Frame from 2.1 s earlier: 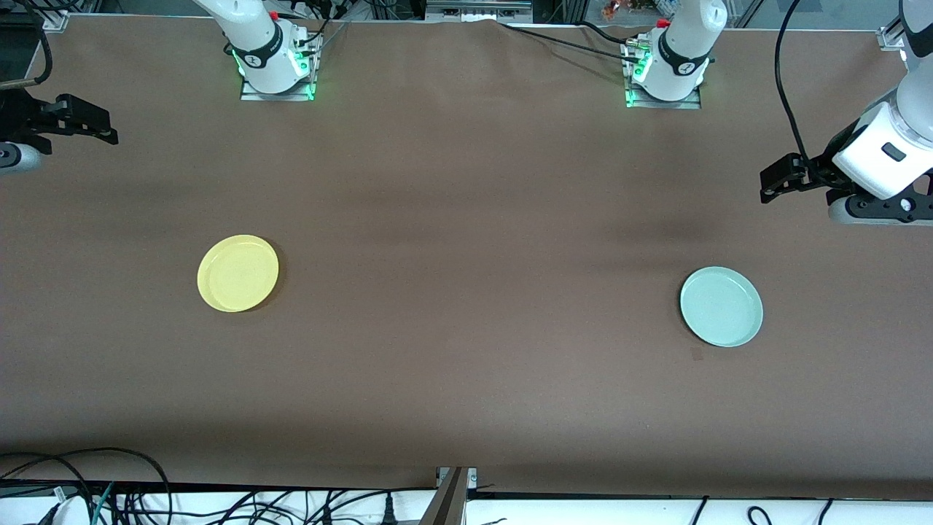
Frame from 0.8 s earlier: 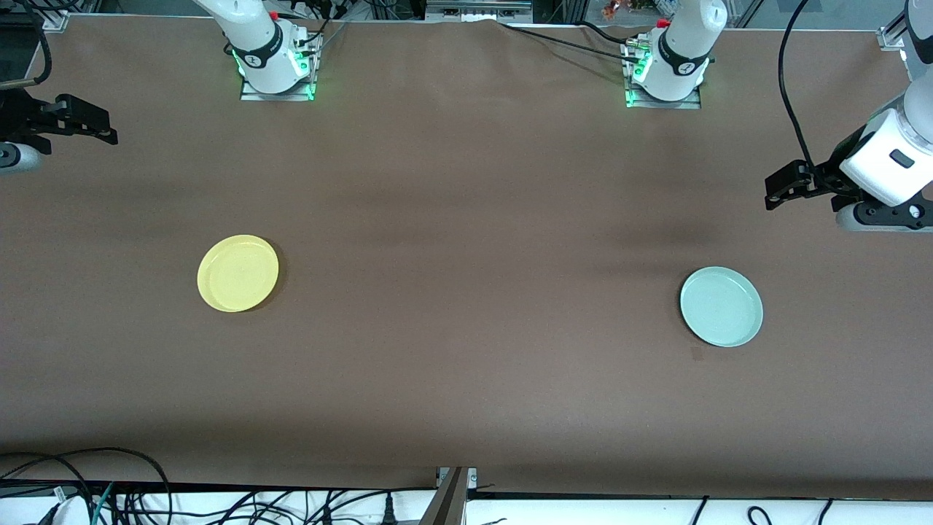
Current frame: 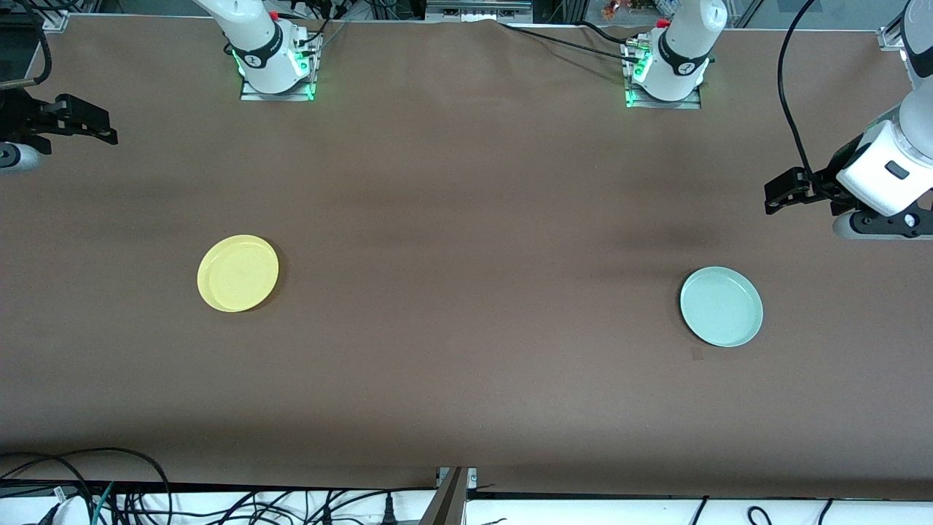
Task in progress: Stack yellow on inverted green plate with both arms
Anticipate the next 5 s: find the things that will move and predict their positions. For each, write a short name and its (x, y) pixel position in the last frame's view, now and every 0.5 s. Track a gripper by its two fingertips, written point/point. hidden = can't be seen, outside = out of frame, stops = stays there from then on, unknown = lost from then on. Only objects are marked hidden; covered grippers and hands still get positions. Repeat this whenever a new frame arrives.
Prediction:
robot's left gripper: (769, 208)/(829, 208) (781, 212)/(838, 209) (774, 214)/(830, 211) (767, 220)/(822, 217) (766, 224)/(821, 219) (762, 234)/(815, 228) (740, 257)/(787, 251) (739, 276)/(781, 270) (741, 300)/(780, 294) (742, 308)/(779, 302) (745, 305)/(772, 300)

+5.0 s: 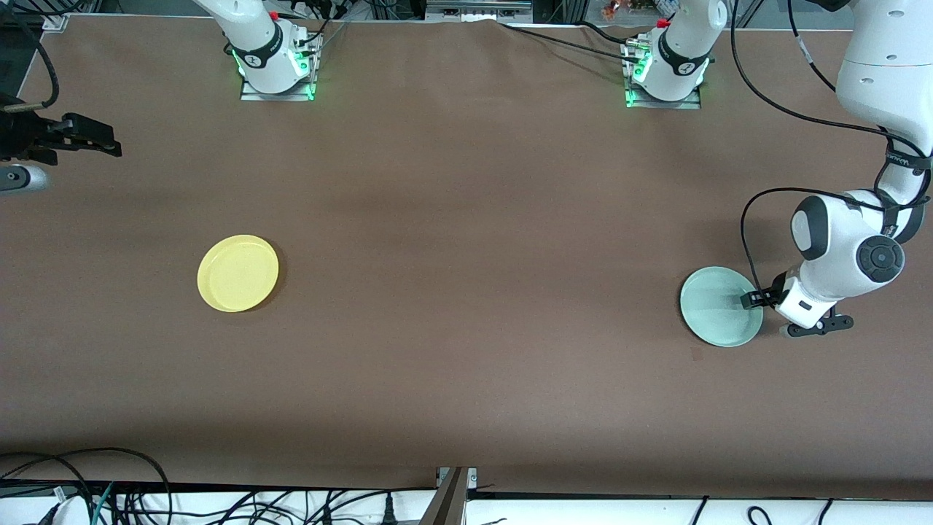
pale green plate: (722, 306) (722, 306) (721, 308) (703, 309) (672, 309) (620, 296) (554, 275) (504, 246) (477, 237) (469, 230) (456, 214)
robot's left gripper: (745, 305)/(772, 300) (751, 302)/(760, 300) (755, 302)/(757, 302) (747, 306)/(748, 306) (725, 314)/(727, 314) (670, 305)/(672, 305) (571, 261)/(572, 261) (513, 227)/(513, 226) (481, 214)/(482, 213) (471, 206)/(471, 206) (453, 188)/(455, 181)
robot's right gripper: (58, 158)/(117, 150) (60, 177)/(115, 173) (99, 222)/(146, 219) (153, 257)/(194, 254) (174, 263)/(212, 262) (185, 266)/(221, 266) (188, 266)/(219, 266) (192, 266)/(222, 266) (194, 267)/(223, 266) (198, 268)/(214, 266) (204, 267)/(206, 267)

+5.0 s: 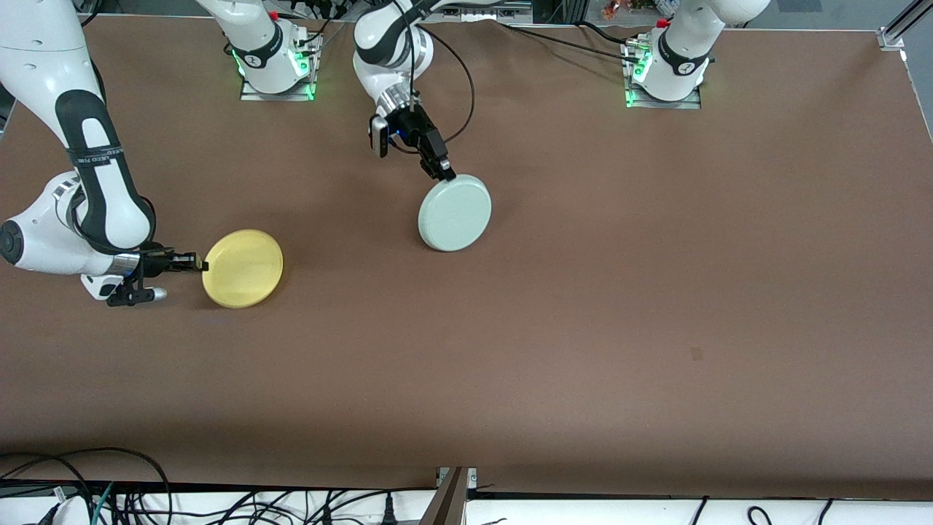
yellow plate: (242, 268) (242, 267) (241, 270) (242, 262) (256, 253) (323, 244) (394, 236) (431, 211) (438, 201) stops
robot's left gripper: (452, 187)/(454, 179) (438, 174)/(453, 158) (409, 179)/(434, 174) (392, 194)/(427, 192) (419, 234)/(465, 233) (529, 255)/(582, 257) (666, 219)/(725, 227) (738, 192)/(794, 197) (749, 195)/(806, 199) (753, 195)/(809, 198) (762, 195)/(819, 197)
robot's right gripper: (204, 267)/(206, 267) (204, 268)/(204, 268) (202, 270)/(202, 270) (196, 270)/(196, 270) (209, 261)/(210, 261) (277, 252)/(277, 252) (355, 236)/(355, 236) (393, 209)/(394, 209) (398, 199)/(399, 199) (403, 203)/(404, 203) (406, 203)/(406, 203)

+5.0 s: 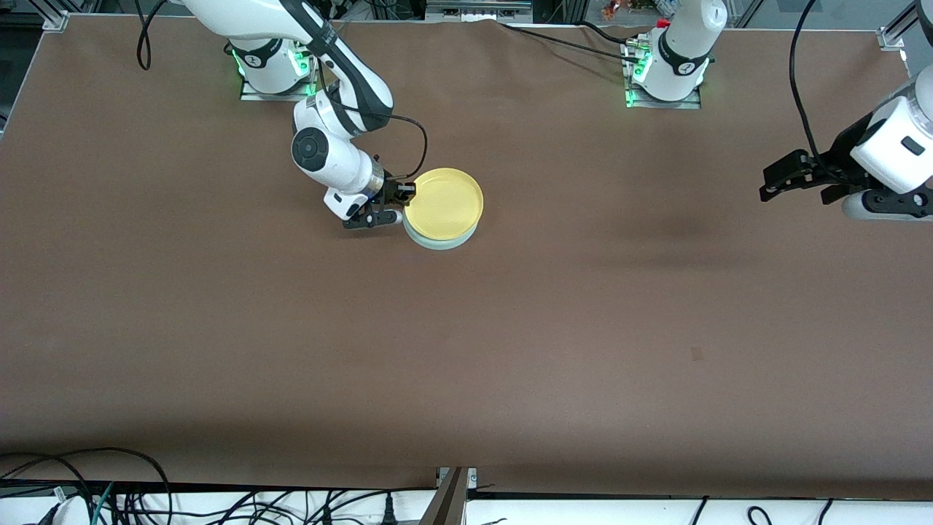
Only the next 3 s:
robot's right gripper: (406, 204)/(406, 203) (403, 206)/(403, 206) (400, 207)/(400, 207) (398, 202)/(399, 202) (387, 206)/(405, 204) (310, 219)/(351, 212) (182, 221)/(230, 212)

